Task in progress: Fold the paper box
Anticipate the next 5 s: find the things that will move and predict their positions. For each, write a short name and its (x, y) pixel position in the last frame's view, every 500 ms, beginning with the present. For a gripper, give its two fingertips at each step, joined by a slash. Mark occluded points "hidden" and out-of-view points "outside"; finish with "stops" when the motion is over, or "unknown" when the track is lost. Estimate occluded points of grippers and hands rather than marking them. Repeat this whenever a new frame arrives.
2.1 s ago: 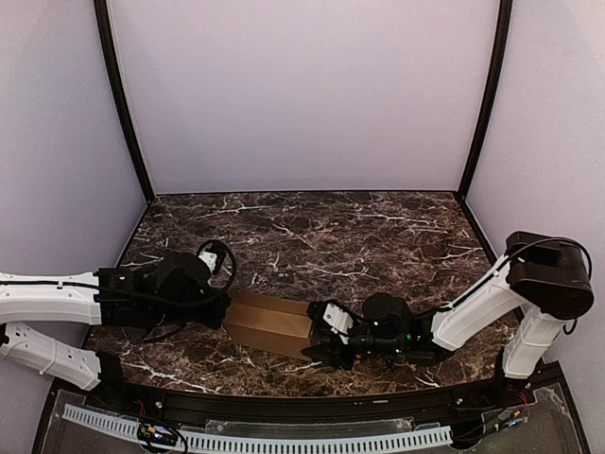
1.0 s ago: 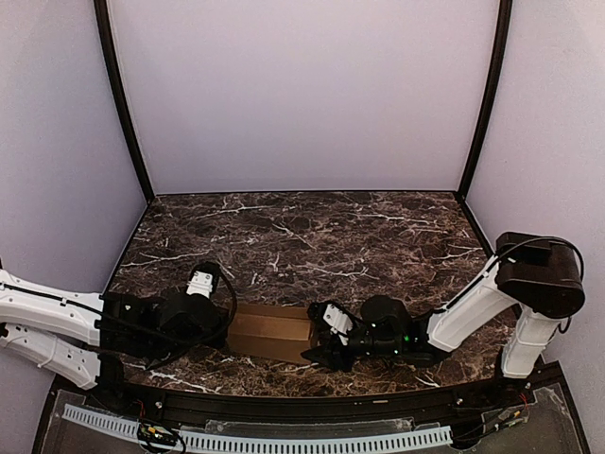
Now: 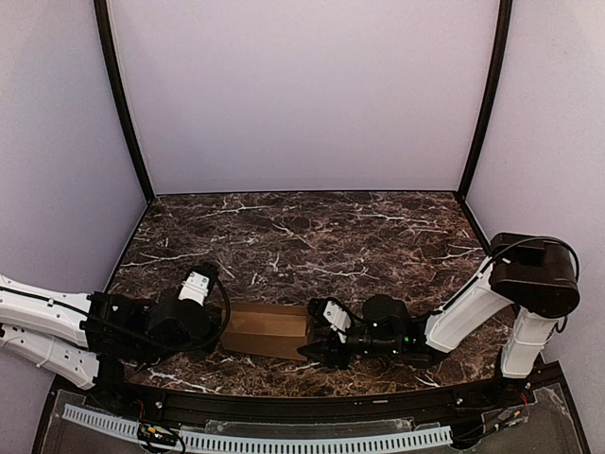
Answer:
brown paper box: (266, 331) (266, 330) (263, 324) (262, 321) (263, 323) (267, 331) (271, 327) (277, 328) stops
robot's left gripper: (219, 311)/(219, 311) (219, 311)/(220, 311) (217, 300)/(217, 301) (217, 300)/(217, 300) (218, 301)/(218, 301) (220, 314)/(220, 314) (222, 320)/(223, 321) (229, 321)/(229, 321) stops
robot's right gripper: (300, 347)/(307, 331) (300, 347)/(307, 331) (297, 342)/(304, 325) (296, 341)/(304, 324) (297, 341)/(305, 323) (302, 348)/(309, 330) (307, 339)/(321, 312) (305, 342)/(317, 316) (304, 345)/(315, 322) (302, 348)/(313, 326) (302, 348)/(313, 326)

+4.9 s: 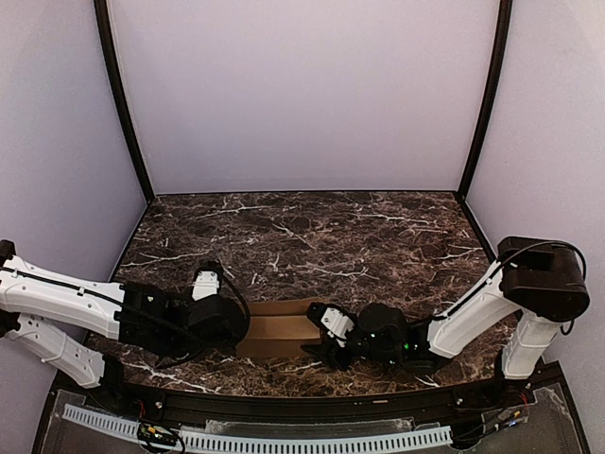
brown paper box: (279, 329) (279, 329) (279, 329) (283, 329) (289, 329) (295, 331) (300, 333) (302, 335) (302, 335) (298, 334) (293, 330)
robot's left gripper: (231, 317)/(232, 317) (231, 317)/(232, 317) (233, 316)/(233, 316) (236, 318)/(237, 318) (242, 324)/(242, 324) (242, 325)/(243, 325) (247, 323)/(248, 323) (250, 323)/(251, 323) (250, 323)/(250, 323) (247, 323)/(248, 323) (245, 322)/(245, 322)
robot's right gripper: (302, 348)/(313, 326) (302, 348)/(313, 326) (302, 348)/(314, 327) (303, 352)/(318, 325) (307, 335)/(326, 302) (332, 346)/(351, 313) (357, 325)/(372, 294) (348, 322)/(354, 304) (347, 317)/(349, 313) (342, 309)/(342, 309) (336, 308)/(336, 308)

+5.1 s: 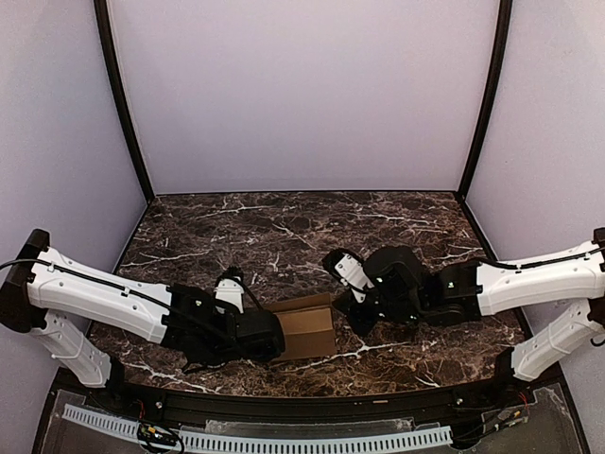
brown paper box: (292, 329) (289, 325) (291, 325) (293, 328) (302, 334) (305, 334) (306, 336) (304, 341) (303, 347) (302, 352) (302, 355)
robot's left gripper: (243, 322)/(244, 322) (241, 323)/(241, 323) (242, 322)/(242, 322) (247, 321)/(247, 321) (257, 322)/(258, 323) (261, 323)/(261, 324) (261, 324)/(262, 324) (259, 324)/(260, 324) (257, 329)/(258, 329) (254, 332)/(256, 333) (248, 341)/(267, 344)
robot's right gripper: (333, 305)/(333, 305) (325, 298)/(325, 298) (324, 299)/(324, 299) (330, 304)/(330, 304) (343, 313)/(343, 313) (346, 312)/(346, 312) (345, 316)/(345, 316) (343, 325)/(343, 325) (343, 334)/(343, 334) (340, 344)/(340, 344) (340, 350)/(340, 350)

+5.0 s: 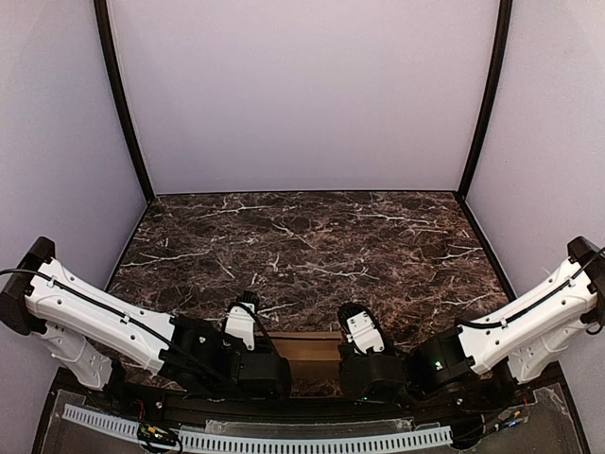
brown paper box: (302, 355) (296, 356) (283, 352) (273, 353) stops
robot's left gripper: (248, 342)/(267, 345) (241, 336)/(268, 346) (223, 295)/(241, 301) (256, 314)/(267, 318) (273, 330)/(277, 332) (279, 335)/(279, 335) (284, 337)/(284, 337) (285, 339)/(286, 339) stops
robot's right gripper: (340, 350)/(340, 350) (337, 344)/(337, 344) (323, 330)/(323, 330) (304, 319)/(304, 319) (298, 318)/(298, 318) (296, 319)/(301, 310) (303, 340)/(312, 316) (304, 305)/(304, 304) (290, 321)/(290, 321) (297, 317)/(297, 317) (287, 320)/(287, 320)

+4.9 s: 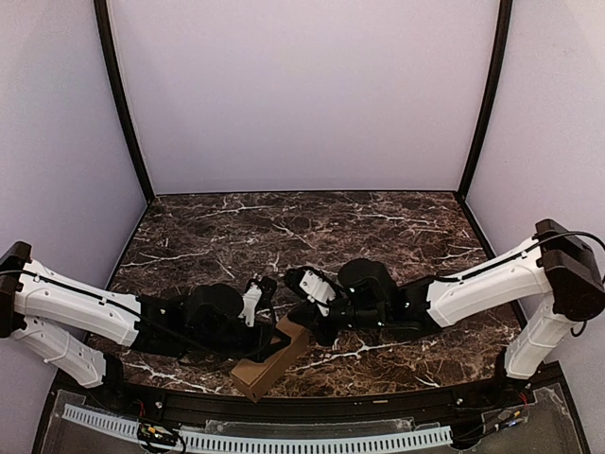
brown paper box: (271, 356) (271, 356) (270, 356) (271, 358) (272, 358) (274, 360) (274, 360) (282, 361) (293, 361) (294, 361) (296, 355)
robot's left gripper: (288, 340)/(288, 340) (278, 342)/(279, 342) (256, 357)/(256, 357) (269, 371)/(269, 371) (260, 361)/(260, 361) (276, 382)/(276, 382) (258, 367)/(258, 367) (267, 358)/(268, 359) (288, 357)/(289, 357) (289, 323)/(290, 323) (289, 343)/(290, 343)
robot's right gripper: (289, 317)/(289, 317) (287, 321)/(287, 321) (283, 319)/(283, 319) (281, 319)/(281, 319) (281, 319)/(281, 319) (280, 319)/(280, 319) (280, 319)/(280, 319) (297, 324)/(297, 324) (323, 325)/(323, 325) (350, 349)/(350, 349) (331, 371)/(331, 371)

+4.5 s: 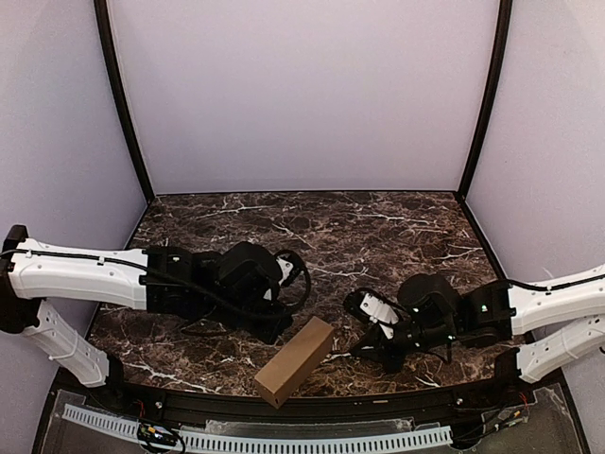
brown paper box: (294, 361) (296, 355) (298, 348) (308, 331) (318, 320) stops
robot's left gripper: (289, 322)/(290, 322) (290, 344)/(291, 344) (290, 341)/(291, 341) (288, 322)/(288, 322) (302, 297)/(303, 298) (323, 284)/(323, 284) (289, 299)/(289, 299) (308, 308)/(309, 308) (328, 298)/(329, 298) (332, 299)/(333, 299) (295, 253)/(333, 270)
robot's right gripper: (351, 353)/(351, 353) (330, 370)/(330, 370) (309, 350)/(309, 350) (314, 286)/(314, 286) (342, 268)/(342, 268) (359, 288)/(359, 288) (348, 308)/(348, 308) (324, 335)/(324, 335) (342, 333)/(342, 333) (372, 317)/(372, 317) (384, 255)/(416, 243)

